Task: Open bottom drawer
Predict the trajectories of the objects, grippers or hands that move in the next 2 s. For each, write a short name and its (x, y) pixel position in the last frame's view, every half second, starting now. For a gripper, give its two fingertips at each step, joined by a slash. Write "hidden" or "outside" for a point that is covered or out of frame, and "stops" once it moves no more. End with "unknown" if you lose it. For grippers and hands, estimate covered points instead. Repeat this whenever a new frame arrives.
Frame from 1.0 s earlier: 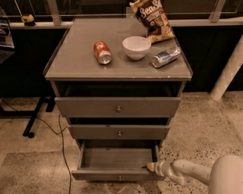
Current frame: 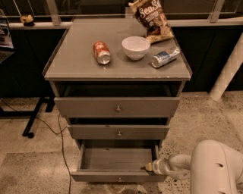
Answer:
gray wooden drawer: (119, 162) (119, 164) (119, 166) stops
robot gripper: (146, 165)/(146, 168) (147, 168)/(147, 171) (148, 171)/(148, 174) (149, 172)/(149, 175) (150, 169)/(150, 172)

